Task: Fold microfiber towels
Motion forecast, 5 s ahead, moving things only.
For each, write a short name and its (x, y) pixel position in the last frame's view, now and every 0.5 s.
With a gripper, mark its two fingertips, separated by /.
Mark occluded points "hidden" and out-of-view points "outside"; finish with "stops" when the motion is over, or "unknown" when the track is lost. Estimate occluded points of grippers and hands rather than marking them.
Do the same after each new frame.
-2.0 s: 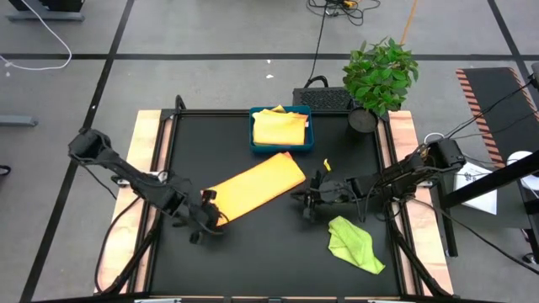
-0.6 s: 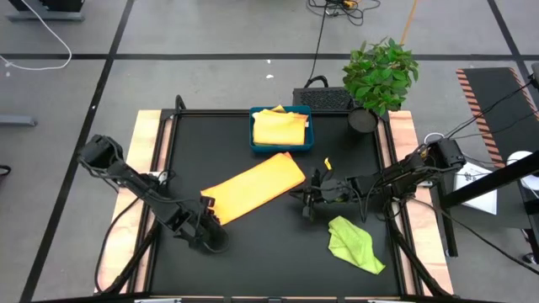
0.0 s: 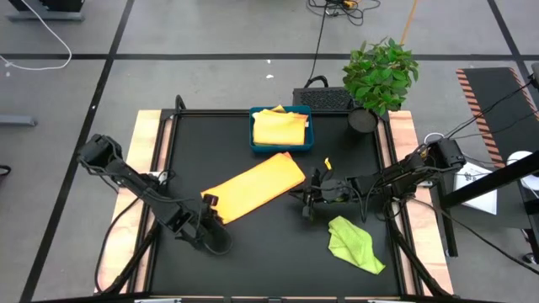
orange microfiber towel: (253, 188) (253, 188) (258, 187) (263, 186) (265, 186) (265, 185) (265, 186) (264, 186) (264, 186) (263, 189) (261, 200)
left gripper: (212, 211)/(221, 221) (214, 213)/(217, 216) (221, 211)/(224, 214) (228, 209)/(230, 212) (231, 208)/(233, 211) (232, 207)/(235, 211) (226, 205)/(229, 219) (217, 204)/(225, 220) (217, 205)/(225, 218) (218, 212)/(223, 217) (224, 229)/(225, 233)
right gripper: (288, 191)/(289, 194) (288, 191)/(289, 194) (270, 200)/(271, 203) (252, 209)/(252, 211) (244, 213)/(245, 216) (244, 214)/(246, 218) (243, 212)/(245, 216) (243, 211)/(244, 214) (242, 211)/(243, 214) (242, 215)/(243, 217) (247, 230)/(248, 233)

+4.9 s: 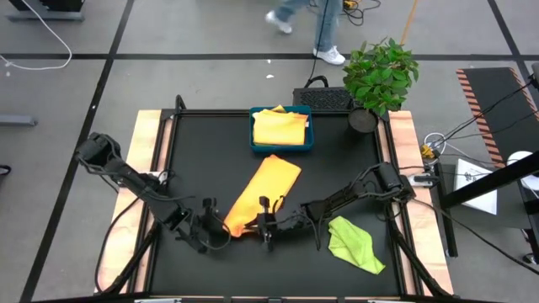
orange microfiber towel: (262, 195) (258, 217) (256, 226) (257, 218) (257, 211) (257, 205) (257, 204) (255, 199) stops
left gripper: (223, 225)/(225, 228) (227, 248)/(228, 252) (234, 249)/(234, 252) (246, 214)/(246, 217) (252, 190)/(252, 193) (251, 182)/(251, 185) (250, 179)/(250, 183) (246, 171)/(244, 175) (244, 168)/(240, 178) (243, 191)/(240, 205) (249, 210)/(245, 221)
right gripper: (244, 226)/(245, 228) (261, 250)/(261, 253) (273, 252)/(273, 256) (279, 222)/(279, 226) (281, 200)/(281, 204) (280, 189)/(280, 193) (278, 184)/(278, 188) (280, 180)/(280, 183) (283, 178)/(282, 185) (283, 189)/(281, 196) (282, 190)/(280, 198)

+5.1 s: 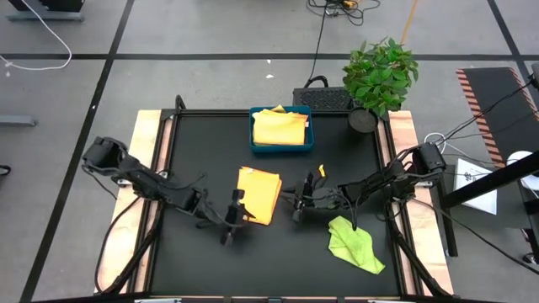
orange microfiber towel: (256, 196) (256, 196) (256, 196) (255, 193) (254, 195) (254, 198) (253, 202) (264, 181) (275, 159) (282, 139) (281, 132)
left gripper: (250, 214)/(246, 224) (252, 214)/(261, 220) (255, 216)/(261, 219) (257, 212)/(260, 214) (253, 210)/(256, 212) (247, 209)/(250, 210) (242, 207)/(245, 209) (252, 179)/(254, 181) (262, 151)/(263, 153) (264, 127)/(265, 130) (262, 120)/(263, 123)
right gripper: (281, 190)/(280, 198) (281, 190)/(280, 198) (281, 192)/(279, 199) (279, 204)/(277, 211) (276, 203)/(275, 209) (273, 198)/(273, 203) (270, 194)/(271, 197) (286, 172)/(286, 175) (301, 150)/(301, 153) (305, 133)/(304, 136) (303, 124)/(302, 128)

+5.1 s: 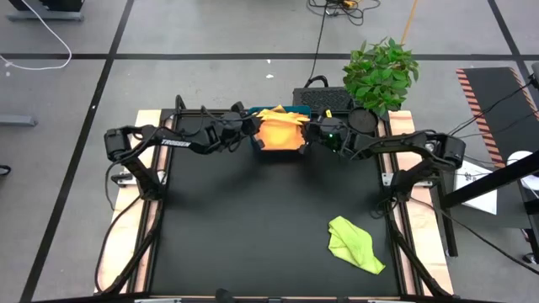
left gripper: (262, 119)/(263, 122) (261, 119)/(262, 122) (257, 117)/(258, 123) (252, 118)/(255, 132) (247, 138)/(248, 150) (241, 157)/(242, 168) (237, 176)/(237, 185) (239, 187)/(239, 196) (242, 195)/(241, 204) stops
right gripper: (302, 123)/(302, 126) (300, 122)/(299, 126) (298, 120)/(297, 124) (300, 122)/(299, 130) (307, 147)/(307, 154) (313, 172)/(315, 177) (320, 195)/(324, 199) (327, 210)/(335, 216) (331, 220)/(341, 226) (333, 222)/(340, 226) (338, 228)/(341, 230)

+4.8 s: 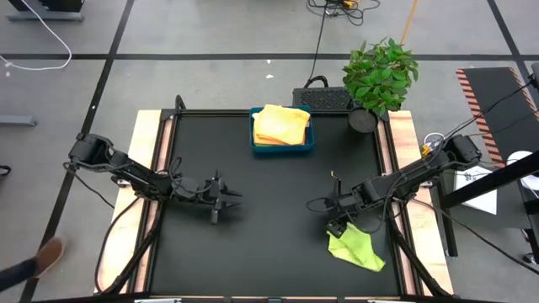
green microfiber towel: (353, 246) (359, 250) (326, 226) (302, 210) (302, 213) (301, 216) (301, 217) (299, 216) (299, 216) (297, 212) (258, 192)
left gripper: (243, 195)/(242, 204) (243, 194)/(243, 202) (249, 193)/(248, 202) (262, 200)/(261, 210) (270, 202)/(269, 216) (278, 203)/(276, 222) (286, 203)/(283, 226) (288, 197)/(285, 216) (289, 204)/(288, 210) (277, 193)/(277, 196) (260, 177)/(260, 181)
right gripper: (336, 225)/(339, 227) (341, 232)/(344, 234) (321, 210)/(323, 213) (309, 196)/(310, 199) (310, 199)/(310, 203) (310, 202)/(311, 207) (310, 205)/(310, 210) (307, 206)/(306, 211) (306, 206)/(305, 211) (306, 206)/(304, 213) (302, 194)/(301, 203)

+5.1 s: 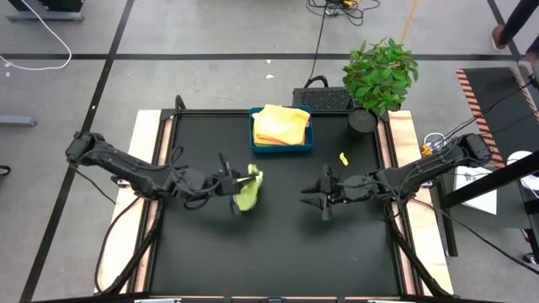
green microfiber towel: (248, 188) (271, 207) (263, 231) (266, 232) (264, 223) (274, 208) (280, 201) (281, 200) stops
left gripper: (257, 174)/(257, 178) (257, 196)/(257, 199) (253, 213)/(252, 216) (254, 214)/(254, 216) (258, 197)/(258, 200) (259, 191)/(255, 198) (262, 192)/(259, 203) (267, 196)/(267, 209) (272, 200)/(275, 216) stops
right gripper: (301, 191)/(300, 200) (292, 196)/(292, 205) (284, 201)/(286, 212) (272, 215)/(276, 226) (276, 220)/(276, 232) (285, 199)/(284, 205) (289, 187)/(288, 190) stops

